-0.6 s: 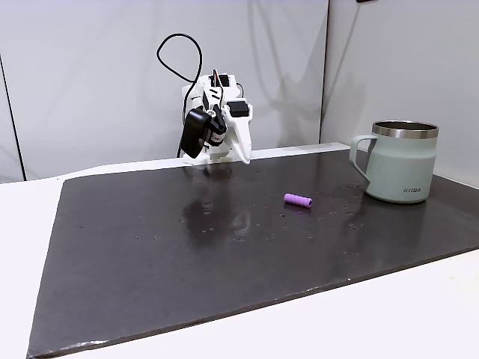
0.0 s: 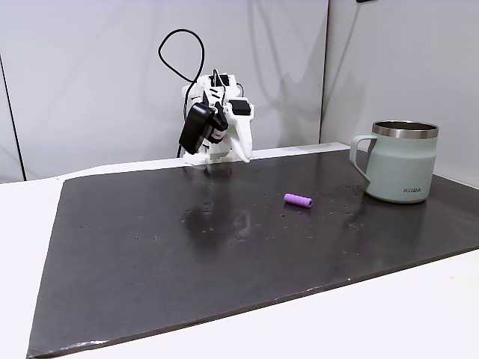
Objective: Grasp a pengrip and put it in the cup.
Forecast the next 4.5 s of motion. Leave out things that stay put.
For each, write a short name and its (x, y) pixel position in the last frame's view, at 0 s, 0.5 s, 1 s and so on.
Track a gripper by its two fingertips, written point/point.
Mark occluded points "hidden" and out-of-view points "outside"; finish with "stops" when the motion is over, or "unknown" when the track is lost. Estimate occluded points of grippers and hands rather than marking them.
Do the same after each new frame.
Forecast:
purple pen grip: (298, 200) (298, 200) (298, 200) (298, 200) (298, 200) (299, 200) (291, 195) (307, 137) (351, 100) (393, 104)
white robot gripper: (247, 162)/(249, 159) (254, 170)/(257, 166) (261, 177)/(265, 174) (269, 185)/(275, 182) (280, 194)/(288, 190) (290, 204)/(301, 198) (287, 202)/(297, 195) (305, 144)/(313, 136) (350, 106)/(357, 98) (392, 110)/(397, 100)

